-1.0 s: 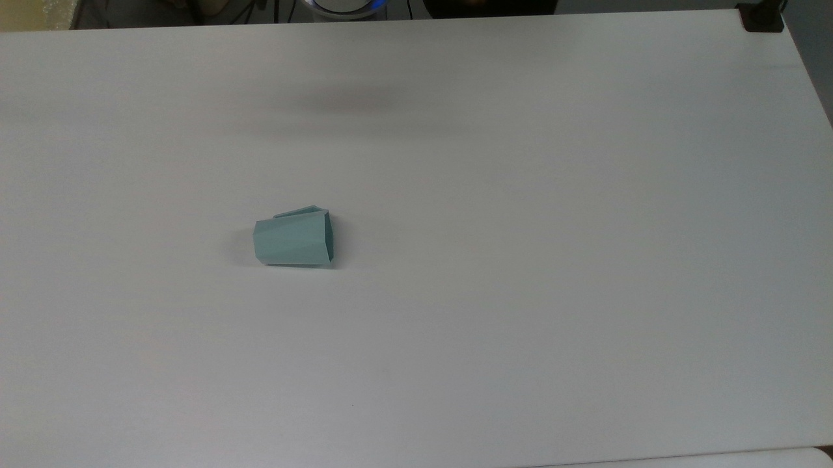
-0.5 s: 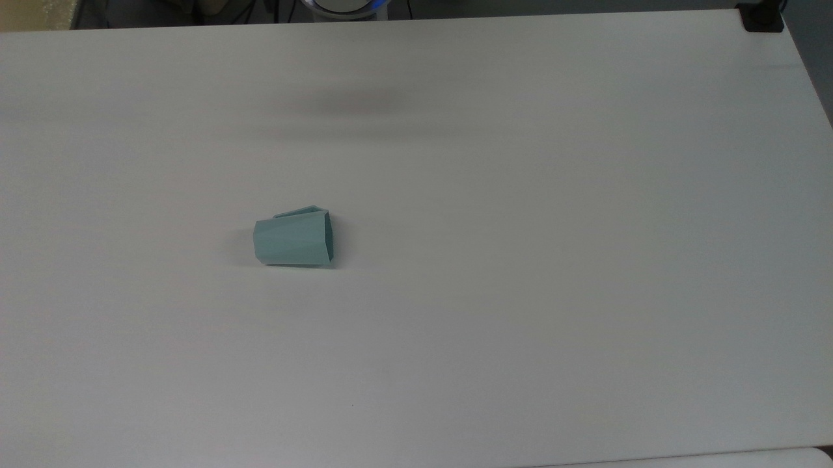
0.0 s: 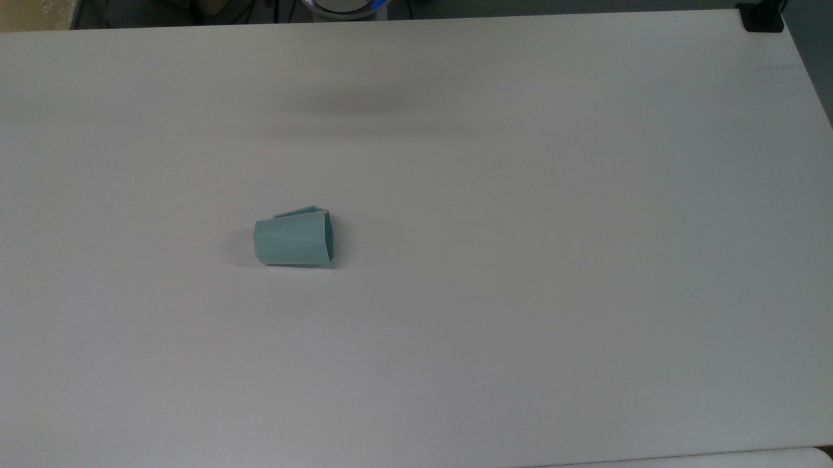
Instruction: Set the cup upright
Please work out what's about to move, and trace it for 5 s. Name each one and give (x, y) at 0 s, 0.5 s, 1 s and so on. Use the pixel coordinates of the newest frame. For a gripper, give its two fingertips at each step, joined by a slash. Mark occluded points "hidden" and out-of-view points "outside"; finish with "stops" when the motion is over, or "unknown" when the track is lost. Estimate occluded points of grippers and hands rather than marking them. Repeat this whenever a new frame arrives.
teal hexagonal cup: (294, 238) (294, 238) (294, 238) (294, 238) (294, 238) (294, 238) (294, 238) (294, 238) (292, 240) (299, 235) (331, 215)
black robot gripper: outside (254, 61)/(336, 85) (281, 111)/(357, 131) (308, 151)/(372, 178) (319, 179)/(371, 205) (314, 201)/(356, 224) (293, 210)/(328, 234) (280, 213)/(315, 239) (282, 226)/(291, 234) (285, 223)/(290, 227) (309, 201)/(314, 205)

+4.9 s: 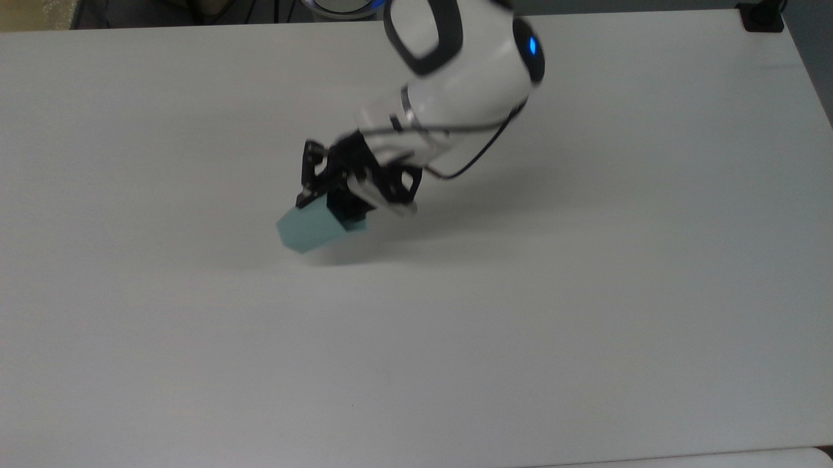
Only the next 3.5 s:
teal hexagonal cup: (320, 220) (356, 204) (384, 190) (393, 183) stops
black robot gripper: (298, 204)/(303, 208) (335, 195)/(340, 197) (364, 186)/(369, 187) (372, 181)/(378, 182) (374, 184)/(379, 185) (348, 176)/(392, 188) (299, 137)/(365, 155) (231, 72)/(306, 83)

